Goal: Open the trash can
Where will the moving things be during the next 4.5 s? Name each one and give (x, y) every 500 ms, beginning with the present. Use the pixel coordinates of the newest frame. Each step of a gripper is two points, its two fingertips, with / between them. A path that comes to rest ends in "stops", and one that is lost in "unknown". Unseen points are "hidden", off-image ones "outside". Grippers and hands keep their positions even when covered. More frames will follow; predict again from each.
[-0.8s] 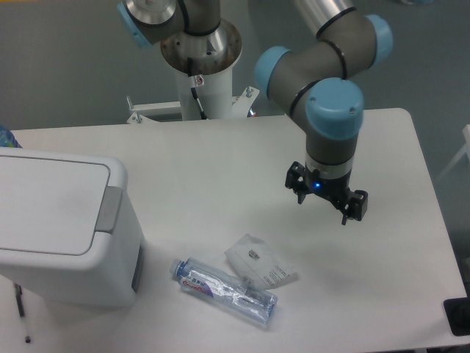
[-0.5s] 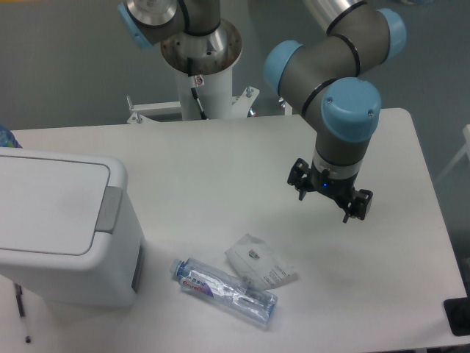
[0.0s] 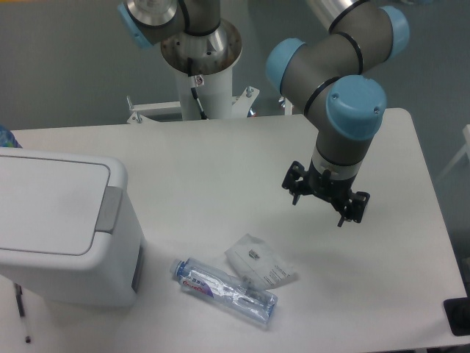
white trash can lid: (48, 205) (48, 205) (48, 205) (48, 205) (48, 205) (48, 205) (28, 174) (1, 136) hidden hidden
gripper: (339, 221)/(298, 200) (333, 232)/(289, 219) (307, 239)/(259, 229) (249, 234)/(196, 221) (180, 224)/(125, 205) (169, 228)/(116, 208) (171, 233)/(118, 213) (171, 232)/(118, 213) (194, 230)/(140, 213) (312, 229)/(261, 222)

